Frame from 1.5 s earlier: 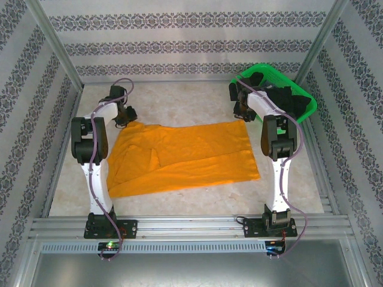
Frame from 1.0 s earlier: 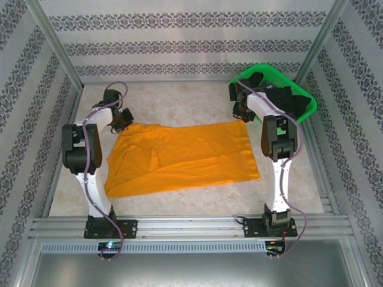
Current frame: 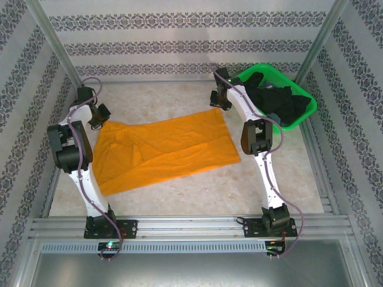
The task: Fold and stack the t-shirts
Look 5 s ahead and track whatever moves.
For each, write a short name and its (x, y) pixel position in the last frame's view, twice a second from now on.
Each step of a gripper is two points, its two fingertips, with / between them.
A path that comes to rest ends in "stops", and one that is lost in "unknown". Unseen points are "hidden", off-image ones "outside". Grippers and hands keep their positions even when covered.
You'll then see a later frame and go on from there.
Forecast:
orange t-shirt: (163, 151) (163, 151) (163, 151) (163, 150) (166, 149) (168, 148) (169, 149) (172, 152) (173, 157) (173, 160) (171, 162)
robot's left gripper: (107, 117)/(107, 117) (109, 118)/(109, 118) (109, 117)/(110, 117) (109, 116)/(110, 115) (112, 115)/(112, 115) (114, 119)/(114, 119) (117, 123)/(117, 123) (117, 128)/(117, 128) (116, 153)/(117, 153) (112, 155)/(113, 154) (113, 166)/(113, 165)
robot's right gripper: (213, 104)/(219, 106) (214, 109)/(219, 110) (214, 109)/(219, 110) (214, 108)/(219, 109) (216, 108)/(217, 108) (229, 102)/(229, 102) (229, 121)/(229, 121) (227, 104)/(227, 104) (238, 120)/(239, 120) (237, 130)/(237, 130) (235, 133)/(239, 133)

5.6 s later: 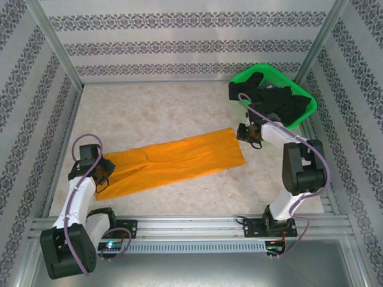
orange t-shirt: (169, 163) (169, 163) (170, 158) (170, 151) stops
robot's left gripper: (109, 170)/(111, 168) (108, 160)/(112, 153) (116, 153)/(118, 150) (115, 137)/(119, 131) (112, 140)/(116, 136) (112, 143)/(117, 139) (115, 142)/(117, 141) (115, 139)/(115, 139) (118, 150)/(118, 149) (123, 161)/(123, 161) (128, 171)/(129, 171)
robot's right gripper: (238, 136)/(242, 137) (221, 138)/(225, 139) (222, 137)/(225, 138) (224, 132)/(228, 134) (212, 126)/(218, 128) (212, 127)/(218, 130) (209, 129)/(215, 131) (208, 128)/(214, 131) (207, 127)/(213, 129) (206, 135)/(211, 136) (206, 138)/(212, 140)

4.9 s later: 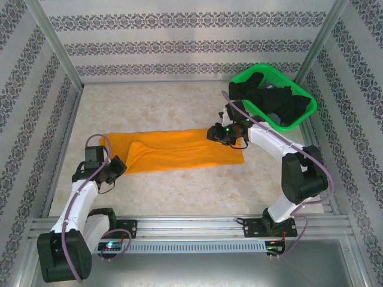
robot's left gripper: (126, 167)/(126, 167) (126, 181)/(130, 176) (124, 152)/(132, 144) (135, 147)/(139, 144) (144, 150)/(144, 150) (152, 165)/(153, 165) (155, 163)/(157, 162) (131, 157)/(136, 152) (114, 166)/(119, 160) (117, 162)/(119, 159) (119, 166)/(122, 163)
robot's right gripper: (206, 138)/(212, 140) (206, 138)/(211, 140) (200, 141)/(206, 142) (200, 141)/(206, 143) (200, 141)/(206, 143) (197, 144)/(202, 146) (196, 143)/(201, 145) (190, 142)/(195, 144) (187, 145)/(191, 146) stops

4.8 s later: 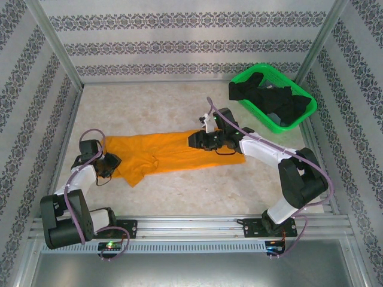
robot's left gripper: (118, 164)/(121, 161) (120, 166)/(121, 165) (116, 153)/(116, 153) (114, 146)/(114, 146) (110, 147)/(114, 143) (137, 157)/(141, 153) (147, 158)/(150, 155) (150, 158)/(153, 155) (154, 160)/(157, 157) (152, 161)/(154, 158) (135, 163)/(136, 160)
robot's right gripper: (186, 144)/(191, 145) (186, 144)/(190, 145) (186, 144)/(190, 145) (187, 144)/(192, 145) (203, 139)/(206, 140) (200, 139)/(204, 139) (198, 139)/(202, 140) (197, 138)/(202, 139) (197, 138)/(201, 138) (214, 136)/(217, 137) (226, 144)/(229, 145)

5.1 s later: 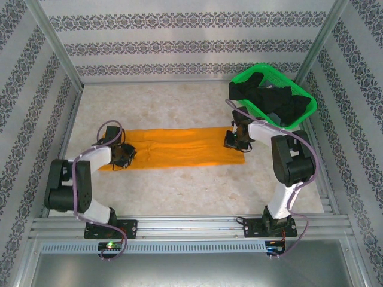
orange t-shirt: (172, 148) (181, 141) (190, 135) (196, 131) (186, 134) (174, 138) (174, 138) (174, 138) (173, 137) (173, 137) (174, 146)
robot's left gripper: (134, 158)/(136, 155) (148, 120)/(150, 117) (173, 101)/(179, 96) (191, 129)/(197, 125) (159, 135)/(164, 129) (140, 163)/(145, 157) (154, 197)/(160, 191) (156, 198)/(159, 194) (164, 185)/(164, 184) (163, 183)/(163, 182) (155, 204)/(155, 203)
robot's right gripper: (225, 146)/(229, 147) (213, 181)/(217, 182) (220, 164)/(224, 166) (237, 159)/(242, 161) (214, 176)/(219, 178) (178, 180)/(184, 181) (198, 190)/(206, 192) (197, 189)/(204, 192) (189, 189)/(197, 192) (194, 190)/(194, 190) (197, 202)/(197, 202)

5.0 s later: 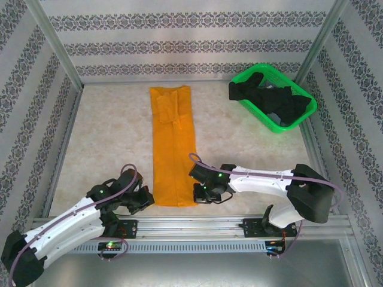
orange t-shirt: (174, 146) (174, 138) (174, 130) (174, 127) (174, 125) (174, 124) (174, 124) (174, 124) (174, 124) (174, 124) (174, 140)
robot's left gripper: (155, 204)/(155, 204) (155, 182)/(155, 181) (155, 145)/(155, 145) (156, 131)/(156, 131) (157, 128)/(157, 127) (151, 127)/(156, 121) (152, 156)/(158, 149) (155, 166)/(160, 160) (161, 158)/(161, 157) (159, 159)/(160, 158) (158, 173)/(158, 173)
robot's right gripper: (197, 202)/(197, 202) (194, 175)/(194, 175) (192, 141)/(192, 142) (187, 128)/(188, 128) (188, 126)/(189, 126) (187, 115)/(193, 119) (193, 143)/(201, 147) (191, 154)/(197, 158) (191, 156)/(198, 160) (193, 156)/(193, 156) (198, 172)/(198, 172)

